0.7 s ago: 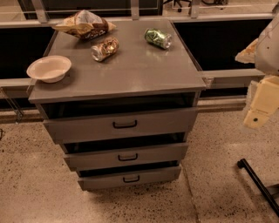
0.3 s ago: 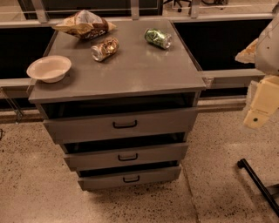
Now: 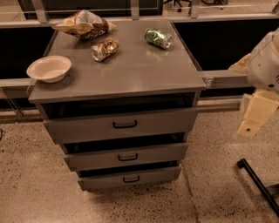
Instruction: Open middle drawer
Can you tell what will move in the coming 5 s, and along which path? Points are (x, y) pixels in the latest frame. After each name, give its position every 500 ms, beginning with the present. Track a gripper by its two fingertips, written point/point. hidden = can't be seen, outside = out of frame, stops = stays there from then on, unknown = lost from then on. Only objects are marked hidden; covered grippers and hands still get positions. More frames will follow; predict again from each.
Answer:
robot gripper: (228, 70)/(239, 140) (211, 113)/(225, 179) (204, 132)/(220, 198) (201, 136)/(218, 200) (182, 126)/(201, 180) (175, 128)/(193, 179) (168, 132)/(186, 179) (162, 137)/(179, 181) (158, 142)/(173, 181) (157, 142)/(169, 178) (159, 142)/(167, 173)

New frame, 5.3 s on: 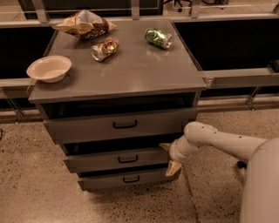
gray drawer with black handle: (126, 154) (127, 160) (127, 165) (127, 165) (127, 166) (128, 171) (128, 175) (128, 178) (128, 178) (128, 179) (129, 182)
robot gripper: (159, 145)/(167, 176) (160, 151)/(169, 180) (160, 150)/(174, 191) (158, 154)/(172, 193) (159, 165)/(169, 196) (161, 168)/(174, 206) (164, 171)/(180, 216) (165, 176)/(182, 221) (164, 183)/(178, 221) (165, 192)/(176, 221) (167, 198)/(180, 221)

